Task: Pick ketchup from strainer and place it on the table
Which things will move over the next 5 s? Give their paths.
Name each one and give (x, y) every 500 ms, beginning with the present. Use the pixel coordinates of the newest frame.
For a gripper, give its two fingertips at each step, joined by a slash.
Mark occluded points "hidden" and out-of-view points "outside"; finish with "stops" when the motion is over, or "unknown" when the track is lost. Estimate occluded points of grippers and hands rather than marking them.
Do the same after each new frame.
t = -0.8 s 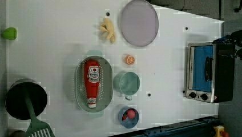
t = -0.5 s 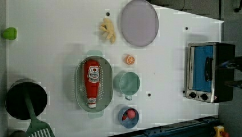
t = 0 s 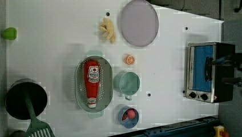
red ketchup bottle: (92, 81) (92, 81) (92, 81) (92, 81) (92, 81) (93, 81) (95, 81) (104, 78) (131, 66) (158, 54) (177, 47)
robot gripper: (211, 63)/(222, 80) (168, 75)/(176, 87) (126, 88)/(131, 94) (102, 93)/(105, 96) (92, 90)/(95, 93) (89, 85)/(94, 86) (87, 82)/(94, 83) (97, 78)/(103, 79) (124, 66)/(130, 65) (151, 53)/(157, 50) (171, 45)/(177, 41)

